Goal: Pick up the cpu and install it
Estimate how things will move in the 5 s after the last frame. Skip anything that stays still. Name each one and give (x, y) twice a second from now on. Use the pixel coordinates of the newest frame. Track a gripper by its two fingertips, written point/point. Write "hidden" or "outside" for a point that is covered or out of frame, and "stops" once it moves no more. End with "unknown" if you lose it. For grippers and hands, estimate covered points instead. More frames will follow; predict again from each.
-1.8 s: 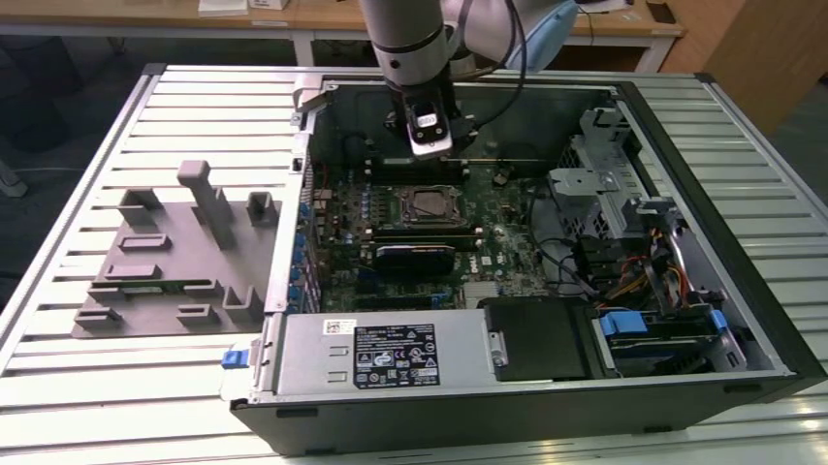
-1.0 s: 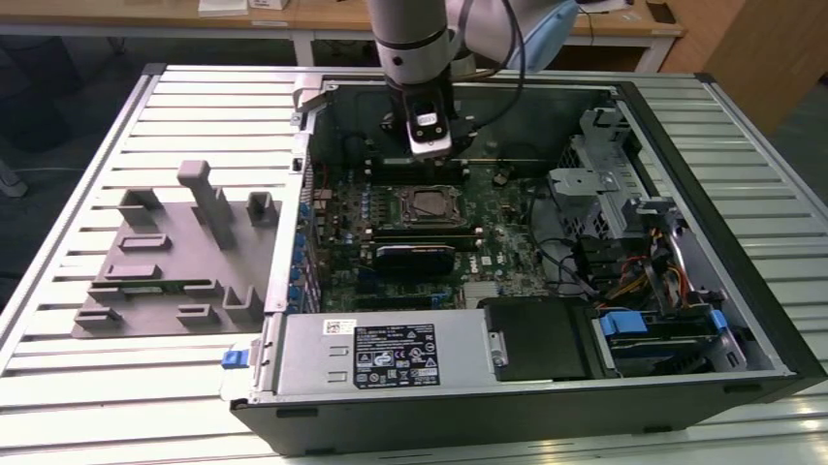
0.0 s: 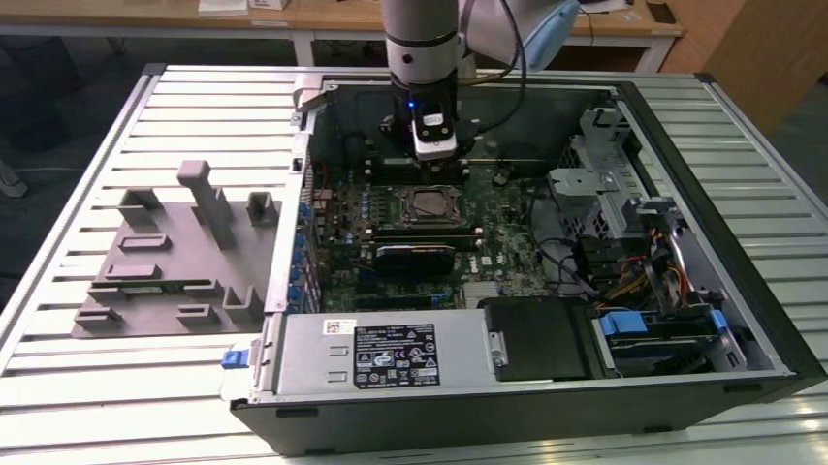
gripper: (430, 179)/(430, 179) (430, 181)/(430, 181) (431, 182)/(431, 182) (432, 182)/(431, 182) (431, 182)/(431, 182) (430, 182)/(430, 182) (430, 182)/(429, 182) (430, 183)/(429, 183) (430, 187)/(430, 187) (431, 191)/(430, 191) (431, 196)/(431, 196)

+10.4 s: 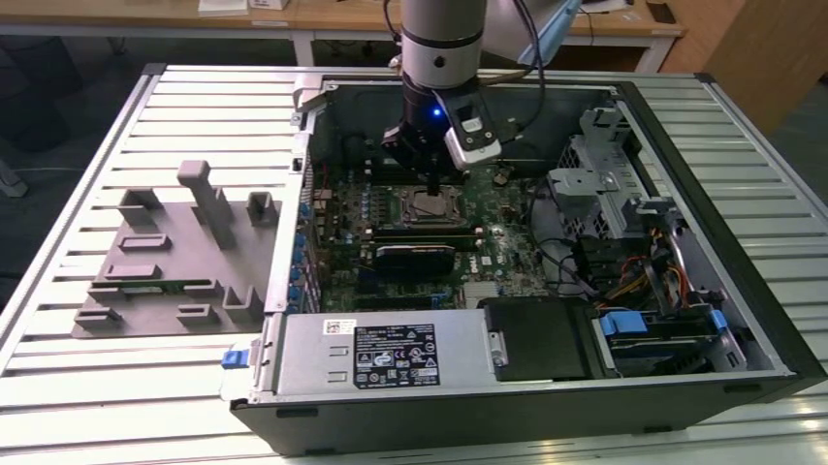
gripper: (434, 192)/(433, 192) (434, 194)/(434, 194) (434, 197)/(434, 197) (435, 199)/(434, 199) (435, 201)/(434, 201) (435, 203)/(434, 203) (435, 204)/(434, 204) (434, 205)/(433, 205) (432, 207)/(431, 207) stops

